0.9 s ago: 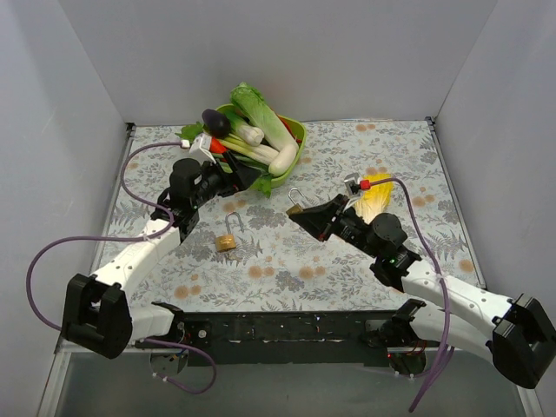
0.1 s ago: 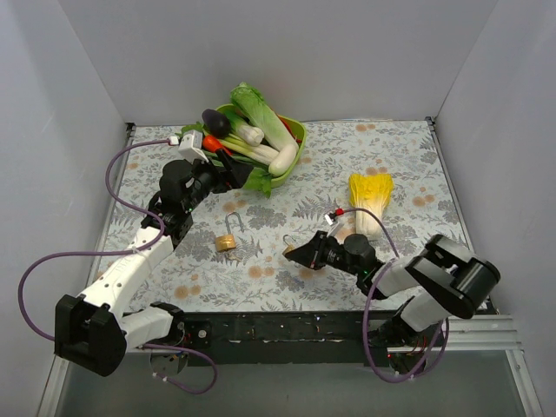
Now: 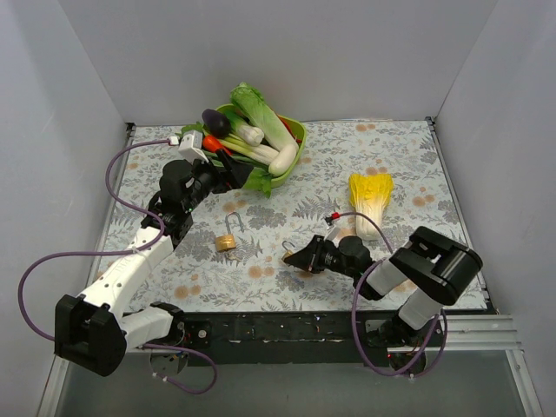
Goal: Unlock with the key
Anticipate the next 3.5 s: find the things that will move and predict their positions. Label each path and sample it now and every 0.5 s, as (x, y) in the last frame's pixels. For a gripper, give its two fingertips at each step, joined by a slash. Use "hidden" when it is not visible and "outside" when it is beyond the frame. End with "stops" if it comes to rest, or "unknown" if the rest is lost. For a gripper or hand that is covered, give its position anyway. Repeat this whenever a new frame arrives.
small brass padlock: (288, 253) (280, 244) (271, 232) stops
robot's left gripper: (229, 168)/(251, 165) (227, 169)/(250, 165) (226, 168)/(250, 165) (224, 167)/(250, 164) (222, 166)/(249, 163) (215, 165)/(241, 159) (203, 162)/(227, 152) (184, 158)/(208, 149)
robot's right gripper: (286, 259)/(286, 259) (275, 254)/(276, 254) (267, 235)/(270, 237) (264, 230)/(272, 234) (270, 222)/(283, 223) (308, 204)/(323, 206) (361, 184)/(382, 185) (363, 190)/(385, 190)

